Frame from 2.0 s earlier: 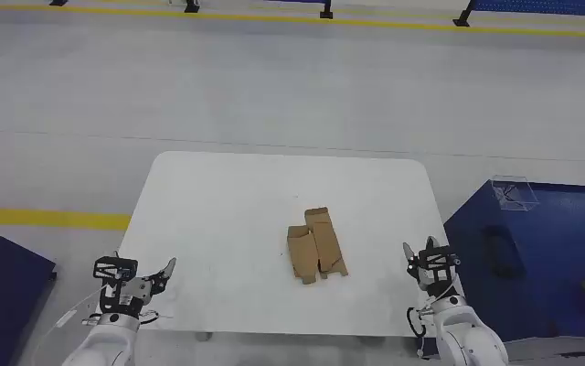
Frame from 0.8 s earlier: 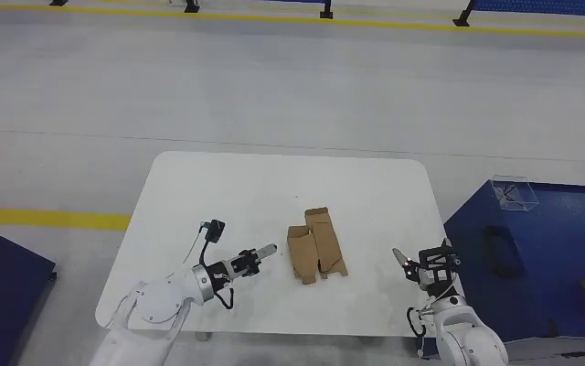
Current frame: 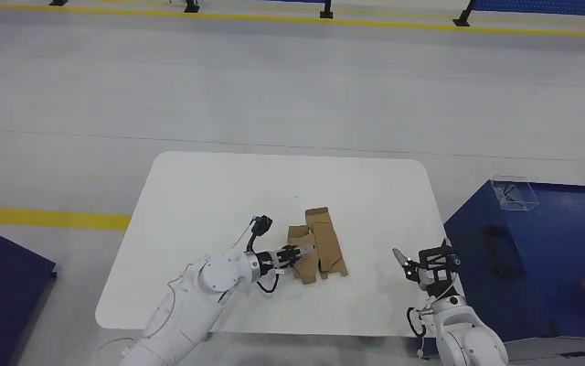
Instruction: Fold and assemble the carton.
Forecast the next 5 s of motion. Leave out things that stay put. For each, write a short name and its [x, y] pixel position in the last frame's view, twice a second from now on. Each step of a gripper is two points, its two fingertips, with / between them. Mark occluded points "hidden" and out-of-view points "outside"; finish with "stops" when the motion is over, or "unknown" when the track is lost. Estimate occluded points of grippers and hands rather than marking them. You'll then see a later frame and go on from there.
brown cardboard carton: [315, 247] [319, 242] [305, 241] [301, 265] [301, 271] [301, 269] [304, 260] [314, 262] [323, 263] [333, 255] [346, 210]
robot's left gripper: [295, 256]/[315, 246] [308, 243]/[309, 243] [289, 230]/[289, 230] [283, 270]/[283, 270] [283, 269]/[283, 269] [284, 268]/[284, 268] [292, 261]/[292, 261] [309, 261]/[309, 261] [278, 250]/[270, 241] [221, 243]/[203, 226] [221, 243]/[203, 226]
robot's right gripper: [390, 251]/[444, 241] [390, 251]/[444, 241] [390, 251]/[444, 241] [390, 251]/[444, 241] [388, 251]/[437, 240] [372, 274]/[380, 265] [360, 266]/[349, 270] [350, 265]/[349, 265] [350, 267]/[349, 267] [348, 259]/[348, 259] [374, 211]/[373, 211]

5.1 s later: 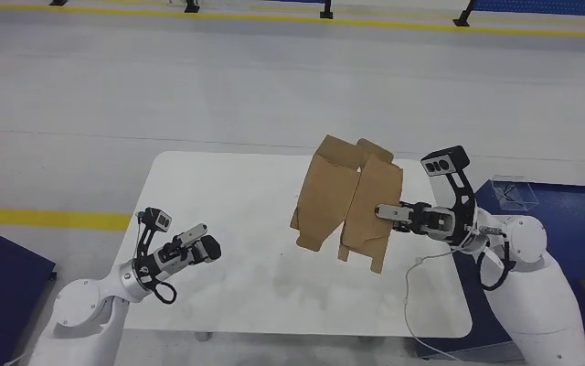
brown cardboard carton: [349, 200] [388, 182] [366, 172] [416, 145] [416, 194] [394, 196] [414, 185] [400, 205] [405, 201] [397, 184] [361, 193]
robot's right gripper: [374, 210]/[373, 210] [411, 188]/[410, 189] [380, 185]/[380, 185] [434, 149]/[434, 150] [433, 216]/[432, 216] [409, 222]/[408, 221] [444, 159]/[444, 159] [393, 208]/[394, 208] [407, 205]/[409, 204] [401, 195]/[401, 194] [366, 214]/[366, 214]

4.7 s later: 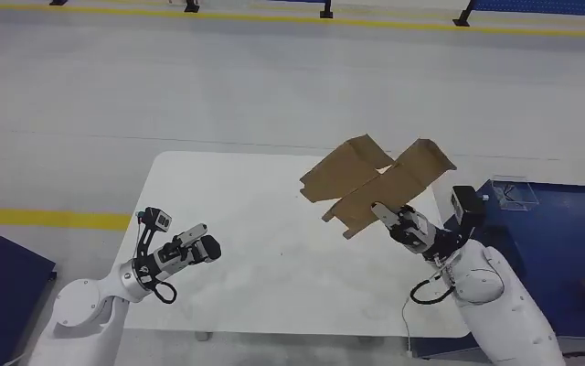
brown cardboard carton: [371, 184] [354, 199] [360, 189] [381, 186] [384, 166] [352, 223] [328, 255] [312, 274] [301, 284] [295, 280] [291, 278]
robot's left gripper: [221, 243]/[203, 226] [221, 243]/[203, 226] [221, 243]/[203, 226] [221, 243]/[203, 226] [221, 243]/[203, 226] [223, 244]/[204, 225] [246, 256]/[239, 226] [274, 276]/[276, 268] [283, 274]/[283, 273] [272, 255]/[272, 255] [273, 274]/[273, 274]
robot's right gripper: [371, 204]/[371, 204] [367, 214]/[366, 214] [381, 203]/[381, 203] [395, 195]/[395, 196] [396, 179]/[396, 179] [376, 225]/[375, 225] [346, 260]/[346, 261] [334, 271]/[334, 272] [320, 285]/[320, 285] [339, 272]/[317, 292] [357, 216]/[330, 252]

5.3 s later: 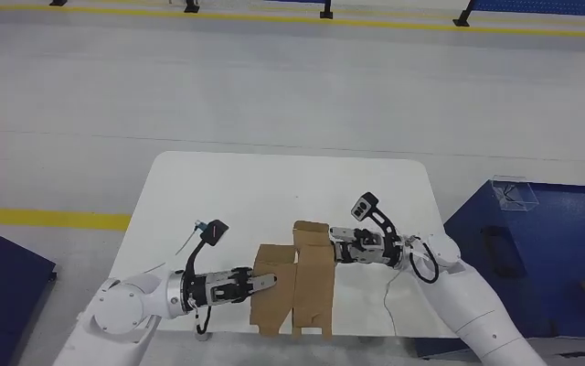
brown cardboard carton: [294, 282] [299, 278] [310, 264] [317, 256] [333, 238] [332, 236] [325, 229] [318, 222] [319, 220] [331, 215] [325, 225]
robot's left gripper: [278, 278]/[278, 278] [280, 278]/[281, 285] [271, 273]/[273, 296] [292, 263]/[307, 320] [330, 260]/[350, 324] [325, 257]/[343, 324] [275, 247]/[292, 308] [245, 225]/[282, 288] [235, 216]/[285, 274] [234, 207]/[290, 255] [258, 201]/[311, 249]
robot's right gripper: [334, 227]/[317, 253] [318, 238]/[318, 239] [325, 234]/[325, 234] [329, 220]/[329, 220] [335, 207]/[334, 208] [334, 203]/[334, 203] [344, 189]/[344, 190] [337, 189]/[336, 190] [336, 187]/[335, 187] [334, 185]/[334, 186] [327, 191]/[327, 192]

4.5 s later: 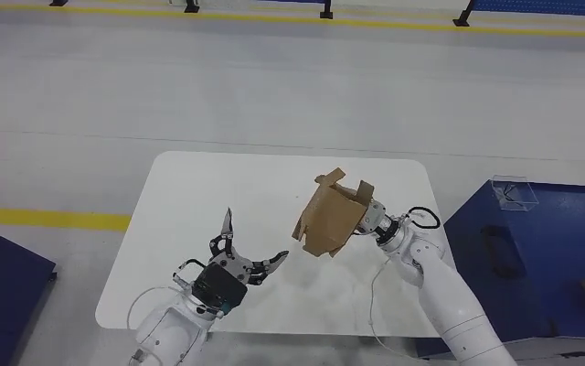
brown cardboard carton: [331, 215] [325, 225] [316, 228] [301, 222] [290, 219] [293, 223] [309, 230] [330, 238] [334, 241] [338, 245] [341, 249]
robot's left gripper: [234, 207]/[290, 255] [258, 201]/[311, 249] [283, 209]/[311, 234] [296, 220]/[296, 221] [272, 207]/[273, 207] [275, 208]/[276, 208] [292, 218]/[292, 218] [318, 246]/[318, 246] [320, 249]/[320, 249] [322, 254]/[322, 253] [329, 262]/[329, 262]
robot's right gripper: [334, 185]/[334, 186] [327, 191]/[327, 192] [319, 202]/[318, 202] [332, 186]/[309, 223] [396, 166]/[353, 222] [408, 163]/[362, 221] [460, 159]/[393, 213] [414, 175]/[370, 230] [387, 192]/[359, 250] [393, 188]/[360, 251] [383, 174]/[351, 237]

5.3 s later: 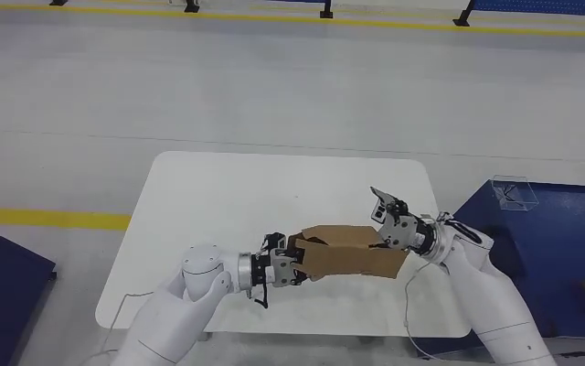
brown cardboard carton: [342, 251] [343, 255] [340, 239] [342, 234] [343, 229] [345, 224] [357, 197] [355, 201] [336, 225] [328, 238] [329, 238]
robot's left gripper: [330, 263]/[330, 262] [330, 268]/[330, 268] [318, 264]/[315, 237] [305, 279]/[303, 230] [311, 279]/[313, 240] [292, 257]/[286, 217] [257, 242]/[228, 193] [269, 267]/[243, 206] [271, 284]/[271, 224] [292, 285]/[289, 233] [298, 295]/[298, 237]
robot's right gripper: [373, 185]/[346, 247] [353, 210]/[340, 246] [345, 224]/[345, 225] [352, 215]/[351, 216] [353, 211]/[353, 212] [352, 207]/[352, 208] [371, 192]/[371, 192] [363, 204]/[363, 204] [343, 234]/[343, 234] [333, 250]/[333, 250] [334, 254]/[334, 254]

